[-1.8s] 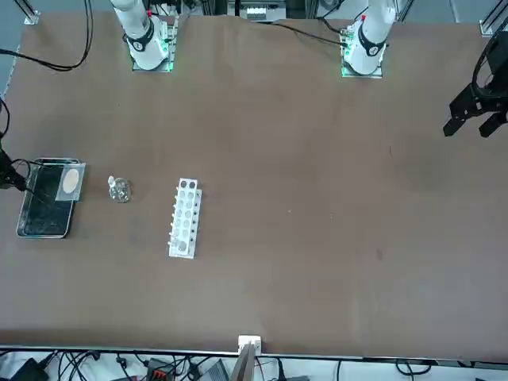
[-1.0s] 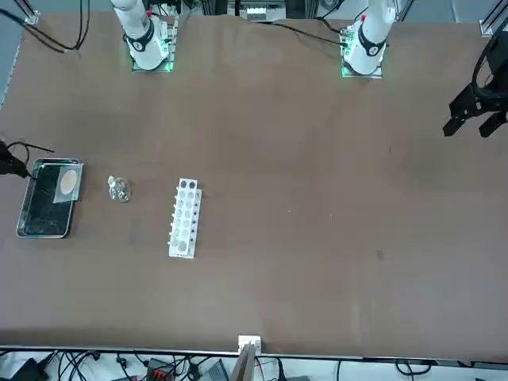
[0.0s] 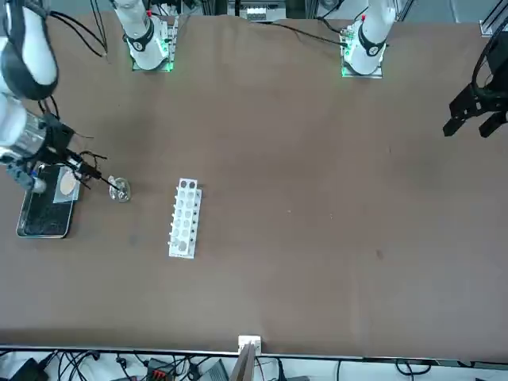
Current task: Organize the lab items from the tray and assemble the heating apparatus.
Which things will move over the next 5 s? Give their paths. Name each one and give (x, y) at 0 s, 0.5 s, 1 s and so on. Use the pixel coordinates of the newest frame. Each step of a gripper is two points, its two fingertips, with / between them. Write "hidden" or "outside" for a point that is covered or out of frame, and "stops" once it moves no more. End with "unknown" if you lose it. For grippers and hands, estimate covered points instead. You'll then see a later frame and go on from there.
black wire tripod stand: (94, 170) (101, 175) (109, 185) (110, 186) (110, 186) (116, 187) (121, 187) stops
left gripper: (98, 179)/(101, 175) (106, 181)/(109, 177) (114, 188)/(117, 184) (116, 189)/(119, 184) (117, 188)/(120, 183) (118, 188)/(122, 183) (120, 187)/(124, 183) (99, 185)/(102, 178) (79, 184)/(82, 176) (78, 189)/(80, 180) (83, 190)/(86, 181)

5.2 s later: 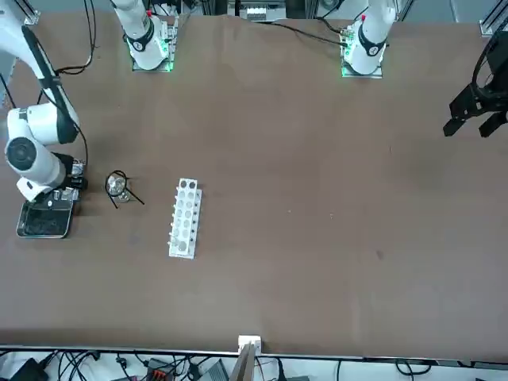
left gripper: (83, 190)/(87, 181) (87, 189)/(91, 182) (87, 189)/(91, 182) (86, 188)/(90, 182) (86, 187)/(89, 183) (87, 187)/(89, 183) (86, 187)/(88, 184) (80, 188)/(82, 185) (74, 189)/(77, 186) (65, 189)/(67, 186) (62, 188)/(64, 185)

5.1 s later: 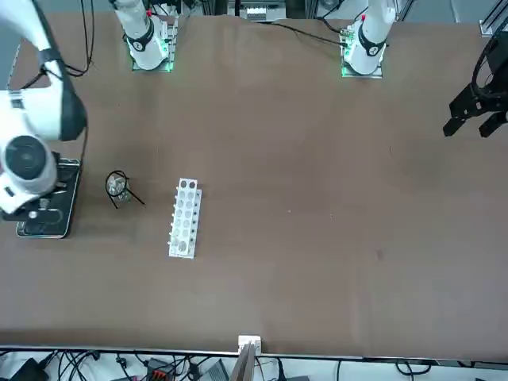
square wire gauze with white centre: hidden hidden hidden (103, 170) (110, 171) (113, 171) (114, 173) (113, 175) stops
left gripper: (62, 187)/(64, 184) (89, 181)/(90, 178) (104, 175)/(105, 171) (105, 173)/(105, 169) (114, 174)/(114, 171) (119, 174)/(119, 171) stops

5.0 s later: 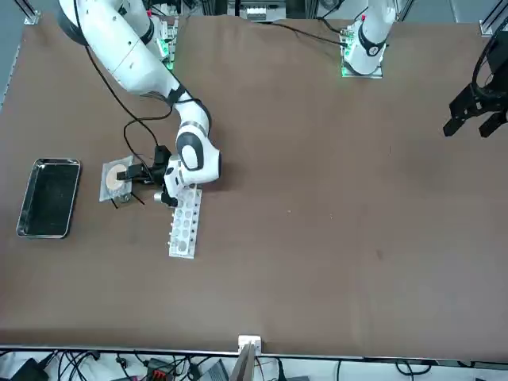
left gripper: (118, 178)/(118, 175) (116, 181)/(116, 178) (117, 182)/(117, 179) (118, 183)/(118, 179) (122, 182)/(121, 179) (132, 176)/(129, 174) (126, 159)/(121, 155) (97, 149)/(90, 143) (77, 154)/(76, 149) (79, 161)/(94, 163) (60, 159)/(87, 163)

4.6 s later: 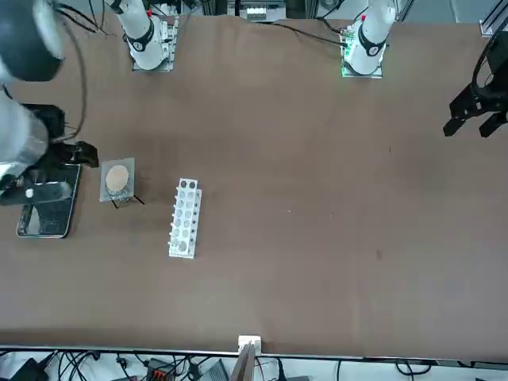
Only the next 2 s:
left gripper: (79, 163)/(98, 166) (54, 157)/(83, 162) (46, 143)/(79, 146) (43, 123)/(77, 126) (45, 112)/(78, 114)

